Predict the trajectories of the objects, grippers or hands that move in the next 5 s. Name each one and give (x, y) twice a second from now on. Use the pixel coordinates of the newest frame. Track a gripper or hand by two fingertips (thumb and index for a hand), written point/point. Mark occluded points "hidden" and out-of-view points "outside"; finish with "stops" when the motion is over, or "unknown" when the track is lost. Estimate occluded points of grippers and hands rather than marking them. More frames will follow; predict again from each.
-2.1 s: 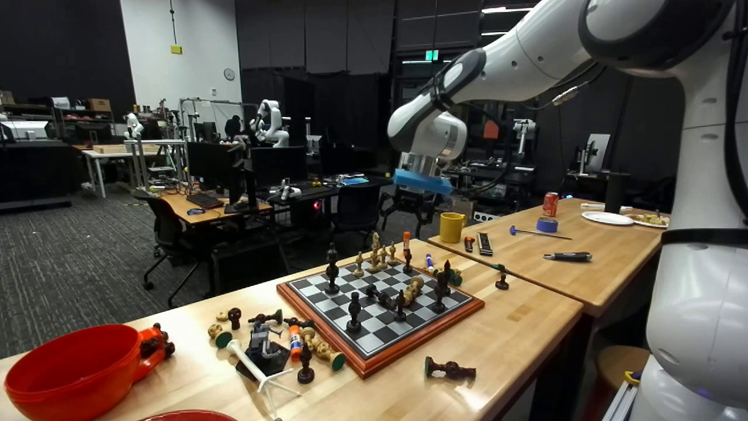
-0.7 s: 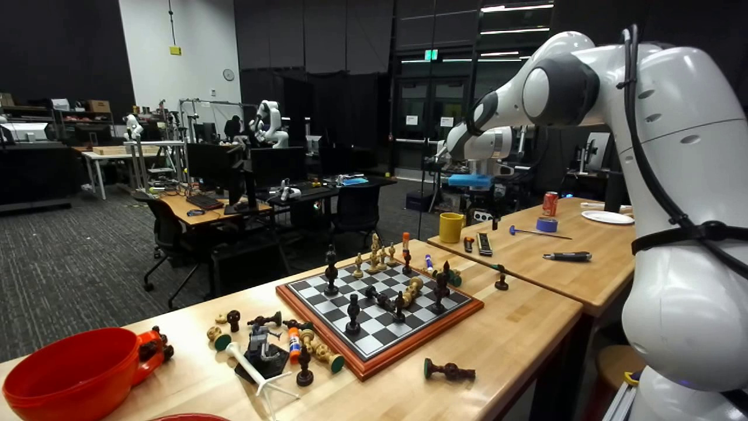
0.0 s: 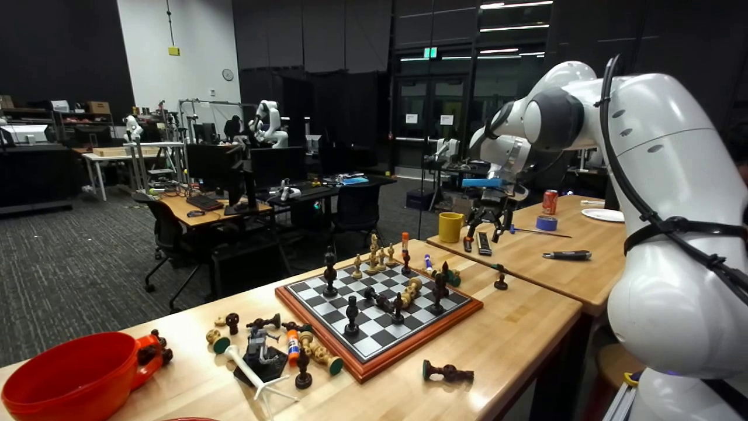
gripper: (494, 243)/(471, 238) (499, 239)/(475, 235) (494, 237)/(470, 233) (495, 239)/(471, 235) (506, 249)/(483, 246) (514, 255)/(491, 252) (516, 261)/(492, 256) (518, 267)/(493, 261) (517, 269)/(492, 263) (508, 273)/(497, 271) (502, 271)/(502, 271)

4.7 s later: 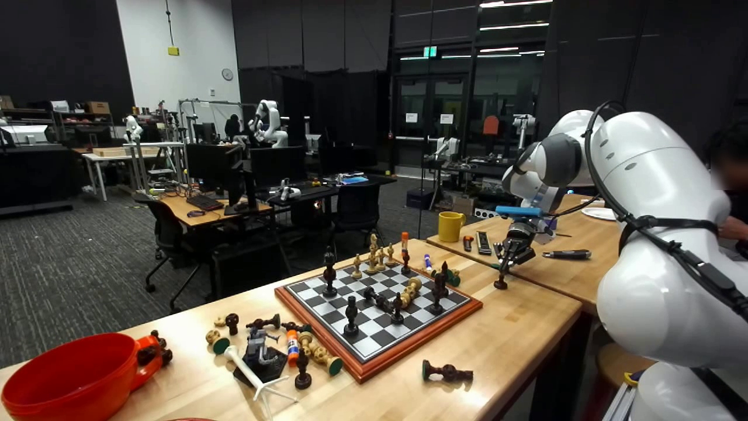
dark chess piece with green base: (500, 269) (501, 269) (501, 269) (501, 269) (501, 269) (501, 269) (501, 269) (507, 263) (517, 252) (527, 245) (530, 250)
human hand: (721, 230)/(716, 234) (722, 229)/(717, 233) (722, 228)/(718, 233) (726, 216)/(722, 221) (732, 208)/(726, 212) (730, 200)/(723, 202) (725, 187)/(718, 185) (732, 183)/(727, 179) outside outside outside
gripper: (504, 273)/(501, 272) (501, 268)/(501, 268) (505, 268)/(492, 264) (510, 267)/(484, 259) (513, 270)/(486, 262) (508, 273)/(489, 268) (500, 271)/(493, 269) (505, 267)/(498, 265) (522, 255)/(513, 253) (534, 246)/(525, 245) (536, 258)/(527, 259)

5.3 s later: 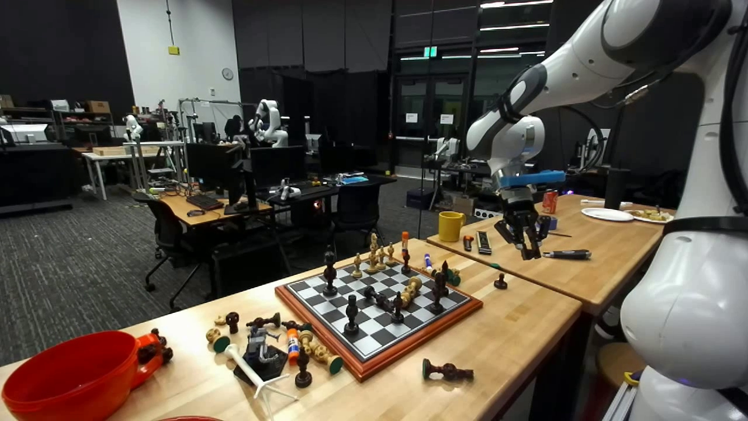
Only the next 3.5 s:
dark chess piece with green base: (531, 254) (516, 249) (472, 247) (436, 263) (424, 266) (413, 268) (404, 278) (396, 294)
human hand: outside outside (670, 219)/(662, 213) (638, 223)/(631, 217) (643, 208)/(637, 206) (650, 192)/(645, 194) (649, 188)/(644, 189) (640, 193)/(635, 191)
gripper: (537, 260)/(528, 261) (526, 256)/(517, 258) (482, 252)/(474, 256) (446, 269)/(440, 275) (432, 272)/(426, 278) (420, 270)/(415, 276) (404, 276)/(398, 281) (406, 266)/(390, 280)

